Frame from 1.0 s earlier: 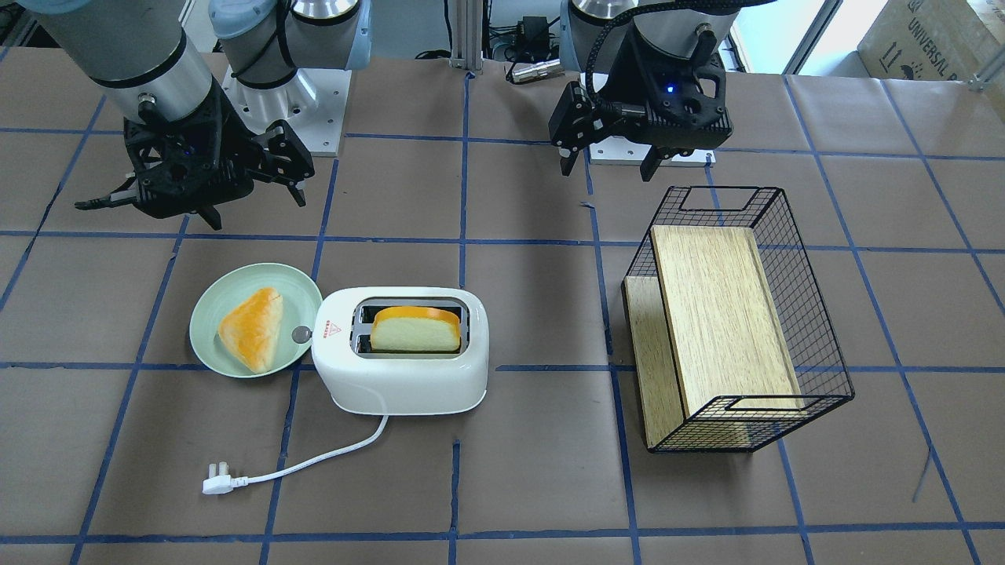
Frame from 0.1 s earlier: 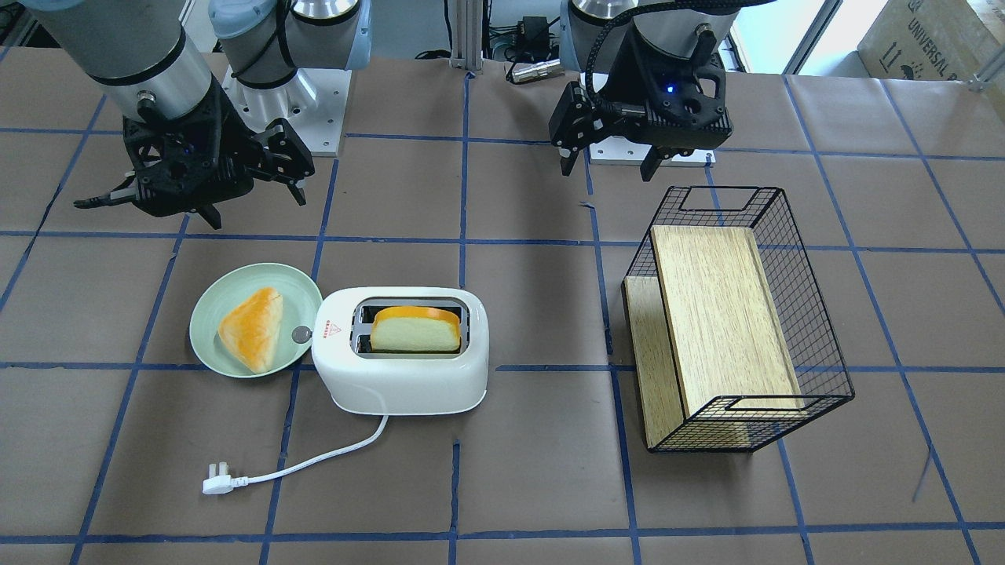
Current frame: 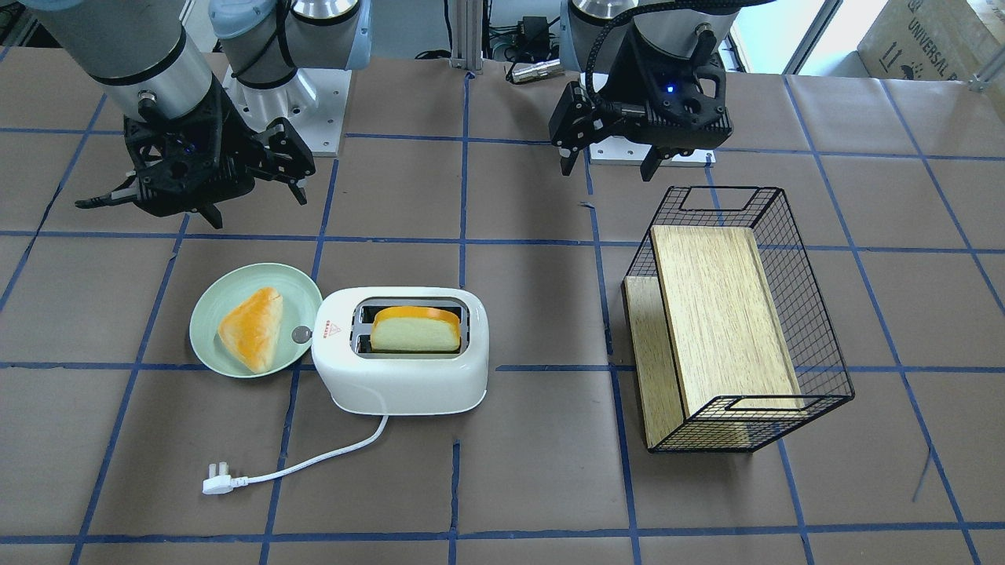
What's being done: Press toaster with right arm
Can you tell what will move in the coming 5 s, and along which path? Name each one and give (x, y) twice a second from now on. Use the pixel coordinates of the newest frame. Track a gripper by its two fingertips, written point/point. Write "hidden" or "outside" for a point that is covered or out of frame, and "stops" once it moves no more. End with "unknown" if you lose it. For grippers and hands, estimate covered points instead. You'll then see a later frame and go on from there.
left gripper: (218, 228)/(305, 202) (214, 254)/(286, 209) (238, 279)/(289, 248) (262, 304)/(291, 288) (285, 327)/(294, 324) (292, 333)/(300, 329) (294, 340)/(302, 337) (296, 347)/(304, 344) (298, 353)/(306, 350) (297, 351)/(306, 348) (285, 327)/(297, 319)

